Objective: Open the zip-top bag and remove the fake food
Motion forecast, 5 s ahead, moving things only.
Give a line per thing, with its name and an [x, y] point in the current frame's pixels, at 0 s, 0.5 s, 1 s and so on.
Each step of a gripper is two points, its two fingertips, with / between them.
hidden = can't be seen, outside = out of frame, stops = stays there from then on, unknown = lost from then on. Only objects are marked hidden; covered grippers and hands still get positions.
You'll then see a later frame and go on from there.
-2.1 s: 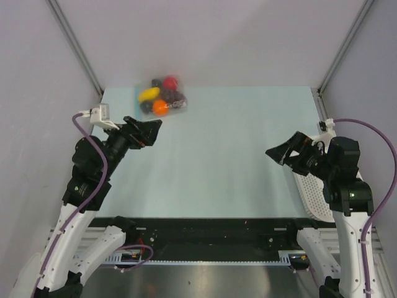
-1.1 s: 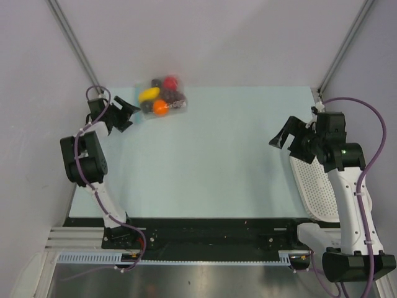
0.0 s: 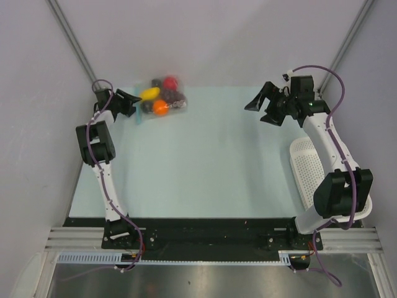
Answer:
clear zip-top bag with blue zipper: [161, 99] [165, 100] [176, 101] [175, 109] [175, 115] [173, 116] [176, 115] [179, 118] [178, 119] [176, 121] [170, 128]
dark mangosteen with green cap: [148, 107] [153, 107] [169, 104] [172, 111] hidden [172, 117] [180, 115] [182, 119] [184, 120] [183, 122] [182, 127]
yellow fake mango: [150, 94] [152, 96] [162, 94] [164, 103] [163, 111] [160, 114] [164, 111] [167, 116] [168, 116] [167, 117] [167, 124]
fake orange: [161, 107] [167, 108] [182, 108] [185, 116] hidden [188, 125] [194, 125] [197, 126] [196, 126] [191, 127] [187, 131]
robot's left gripper: [138, 107]/[141, 99] [142, 104]/[142, 104] [162, 94]/[162, 94] [167, 105]/[167, 105] [166, 106]/[166, 106] [156, 105]/[165, 96] [144, 121]/[151, 119] [152, 114]/[156, 116] [155, 110]/[156, 111] [156, 112]/[156, 112] [160, 116]/[160, 116]
robot's right gripper: [247, 108]/[261, 118] [239, 116]/[256, 121] [195, 129]/[211, 121] [170, 124]/[185, 112] [170, 119]/[177, 113] [175, 119]/[175, 119] [186, 116]/[186, 116] [190, 121]/[190, 121] [192, 118]/[192, 118] [181, 117]/[193, 108] [165, 121]/[169, 112]

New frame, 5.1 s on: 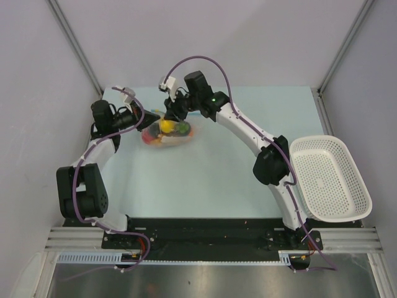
dark mangosteen with green cap: [182, 129] [183, 129] [184, 129] [184, 129] [181, 131] [179, 131] [177, 131] [177, 132] [177, 133] stops
robot's left gripper: [160, 116]/[160, 116] [160, 117]/[160, 117] [160, 117]/[160, 117] [159, 117]/[159, 117] [156, 120]/[156, 120] [146, 115]/[146, 115] [147, 117]/[147, 117] [143, 115]/[143, 115] [143, 116]/[143, 116] [137, 116]/[145, 115] [149, 142]/[158, 131]
robot's right gripper: [165, 119]/[167, 114] [155, 119]/[159, 109] [153, 114]/[154, 110] [155, 113]/[155, 112] [162, 119]/[162, 119] [197, 122]/[197, 122] [207, 136]/[208, 135] [192, 131]/[204, 120] [172, 121]/[180, 113] [171, 122]/[171, 122] [172, 119]/[172, 119]

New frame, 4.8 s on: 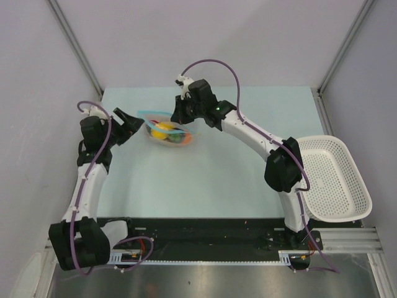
clear zip-top bag with blue zipper: [169, 129] [167, 130] [166, 130] [166, 128] [172, 129] [185, 137] [184, 140] [185, 144] [185, 146] [190, 147] [192, 148]
dark mangosteen with green cap: [177, 135] [175, 137] [175, 137] [175, 135] [180, 136] [196, 146] [195, 152] [197, 158] [199, 160] [211, 147] [257, 135]
yellow fake mango: [162, 130] [162, 131] [163, 130] [161, 125] [171, 126] [190, 135] [191, 140] [193, 146] [193, 148] [199, 148] [202, 147]
fake orange: [185, 138] [184, 139] [183, 140] [179, 143] [174, 149] [181, 155] [179, 157] [180, 158] [182, 158] [185, 160] [186, 160]
robot's left gripper: [132, 130]/[143, 120] [155, 144]/[162, 131] [160, 137]/[163, 131] [158, 127]/[158, 127] [164, 112]/[164, 112] [191, 116]/[191, 116] [194, 120]/[194, 120] [203, 125]/[203, 125] [204, 126]/[204, 126] [203, 131]/[203, 131] [201, 134]/[201, 134]
robot's right gripper: [172, 120]/[172, 120] [171, 120]/[171, 120] [171, 122]/[171, 122] [172, 124]/[172, 124] [188, 125]/[188, 125] [208, 126]/[217, 125] [197, 148]/[202, 147] [194, 157]/[204, 156] [195, 158]/[202, 157] [207, 144]/[214, 144] [254, 128]/[263, 131]

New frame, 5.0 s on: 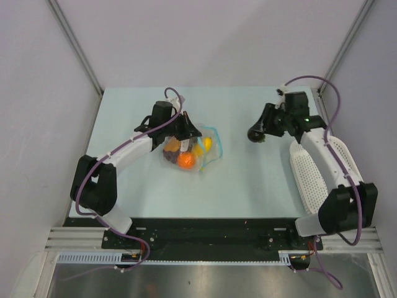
clear zip-top bag with blue zipper: [192, 148] [192, 148] [192, 148] [191, 148] [191, 148] [190, 148] [189, 148] [188, 149] [187, 148] [186, 146] [184, 143]
dark mangosteen with green cap: [256, 135] [296, 159] [303, 165] [308, 167] hidden hidden hidden hidden hidden hidden hidden
robot's left gripper: [201, 134]/[201, 134] [202, 134]/[202, 134] [202, 134]/[202, 134] [201, 135]/[201, 135] [201, 134]/[201, 134] [202, 133]/[202, 133] [204, 135]/[204, 135] [206, 137]/[206, 137] [206, 135]/[206, 135] [203, 135]/[203, 135] [193, 129]/[193, 129]
robot's right gripper: [254, 128]/[263, 131] [305, 153]/[313, 159] [299, 156]/[312, 166] [286, 137]/[306, 147] [218, 136]/[224, 138] [202, 146]/[206, 148] [200, 145]/[211, 152] [196, 143]/[208, 150] [195, 137]/[203, 141] [194, 142]/[204, 144] [193, 141]/[203, 140]

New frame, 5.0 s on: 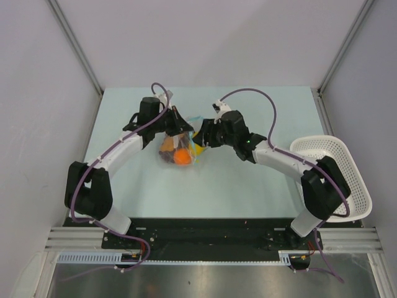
clear zip-top bag with blue zipper: [184, 143] [187, 144] [187, 144] [187, 144] [187, 144] [186, 145] [185, 146] [184, 148] [183, 151] [186, 151] [189, 150]
dark mangosteen with green cap: hidden [308, 168] [311, 168] [312, 164] [313, 161] hidden [315, 160] [315, 160] [315, 160] [315, 160] hidden
yellow fake mango: [200, 145] [251, 131] [308, 161] [309, 174] [312, 175] stops
fake orange: [182, 157] [184, 158] [184, 158] [184, 158] [184, 158] [184, 158] [184, 159] [186, 161] [187, 164] [195, 159] [209, 146]
robot's left gripper: [193, 129]/[193, 129] [192, 131]/[192, 131] [193, 130]/[193, 130] [193, 130]/[193, 130] [193, 130]/[193, 130] [192, 130]/[192, 130] [193, 130]/[193, 130] [193, 132]/[193, 132] [193, 136]/[193, 136] [196, 136]/[196, 136] [190, 139]/[190, 139]
robot's right gripper: [194, 140]/[204, 139] [249, 122]/[260, 125] [308, 150]/[319, 158] [303, 163]/[317, 173] [267, 137]/[285, 142] [202, 145]/[207, 145] [190, 148]/[195, 149] [183, 156]/[194, 157] [180, 162]/[192, 163] [188, 158]/[200, 159] [197, 144]/[209, 146]

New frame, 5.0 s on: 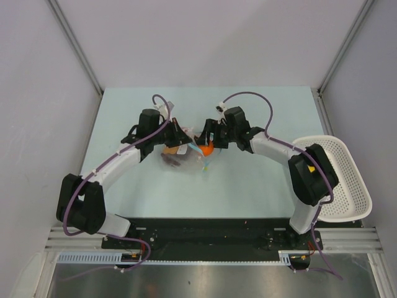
clear zip-top bag with blue zipper: [189, 150] [190, 149] [191, 149] [191, 148] [191, 148] [191, 147] [189, 147] [187, 148] [187, 149] [184, 149] [180, 148]
dark mangosteen with green cap: hidden [314, 161] [314, 161] hidden hidden hidden [331, 167] stops
fake orange: [205, 147] [250, 139] [296, 153] [303, 160] [307, 157] [313, 153] [322, 152] stops
robot's right gripper: [196, 144]/[208, 146] [233, 123]/[246, 128] [300, 156]/[314, 169] [305, 158]/[318, 170] [296, 149]/[314, 162] [239, 127]/[256, 131] [204, 142]/[207, 143] [188, 148]/[197, 150] [186, 141]/[198, 146] [186, 135]/[196, 144] [181, 129]/[190, 138]

